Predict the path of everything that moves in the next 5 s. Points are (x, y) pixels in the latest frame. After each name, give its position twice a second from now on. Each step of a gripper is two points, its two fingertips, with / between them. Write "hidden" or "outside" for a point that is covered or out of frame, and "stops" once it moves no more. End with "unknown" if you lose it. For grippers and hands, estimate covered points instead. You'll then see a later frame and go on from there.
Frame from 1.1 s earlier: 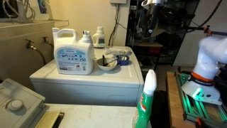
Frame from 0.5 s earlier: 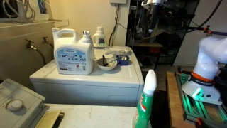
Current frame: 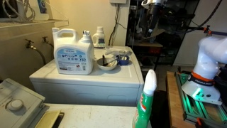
clear glass jar: (122, 57) (122, 57) (122, 57) (122, 57) (122, 57) (122, 57) (122, 51) (120, 43) (117, 42) (112, 43) (112, 43)
gripper: (145, 38)/(148, 37) (142, 36)/(143, 37) (130, 42)/(130, 46) (125, 47)/(124, 53) (122, 51)/(121, 57) (121, 53)/(120, 58) (121, 50)/(120, 53) (120, 41)/(119, 43) (117, 37)/(115, 40) (114, 42)/(111, 43) (114, 41)/(111, 43)

